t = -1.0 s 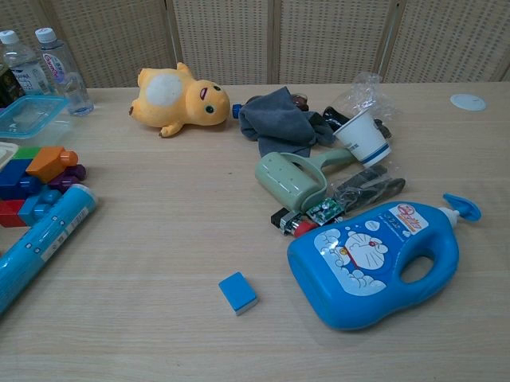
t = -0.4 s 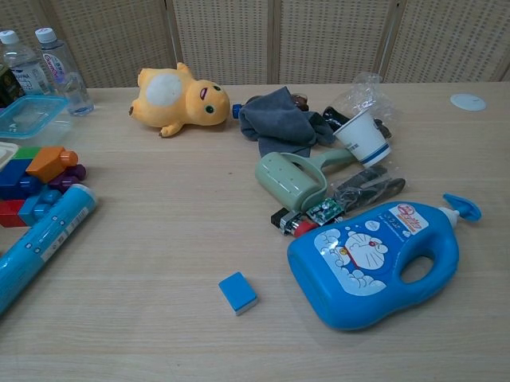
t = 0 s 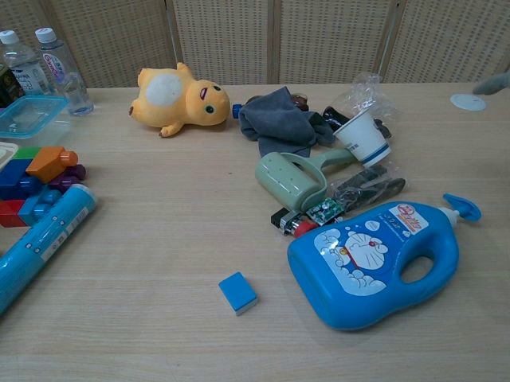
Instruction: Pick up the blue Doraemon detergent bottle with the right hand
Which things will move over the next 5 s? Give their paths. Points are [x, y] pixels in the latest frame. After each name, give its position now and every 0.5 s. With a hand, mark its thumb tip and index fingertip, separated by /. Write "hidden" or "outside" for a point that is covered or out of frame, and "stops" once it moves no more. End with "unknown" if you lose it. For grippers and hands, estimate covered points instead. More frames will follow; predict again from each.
blue Doraemon detergent bottle: [376, 261] [376, 261] [376, 261] [376, 261] [377, 263] [377, 267] [374, 251] [386, 225] [395, 160] [421, 123] [431, 74]
green lint roller: [298, 177] [298, 177] [298, 177] [298, 177] [298, 177] [298, 177] [296, 169] [294, 166] [291, 163] stops
red push-button switch: [292, 224] [292, 224] [292, 224] [292, 224] [292, 224] [292, 224] [286, 213] [282, 211] stops
five-fingered robot hand: [508, 145]/[474, 92] [492, 195]/[443, 147] [484, 216]/[437, 170] [478, 229]/[433, 190] [473, 235]/[441, 211] [464, 233]/[449, 222] [467, 221]/[451, 213] [481, 177]/[469, 170] [508, 116]/[498, 108] outside outside

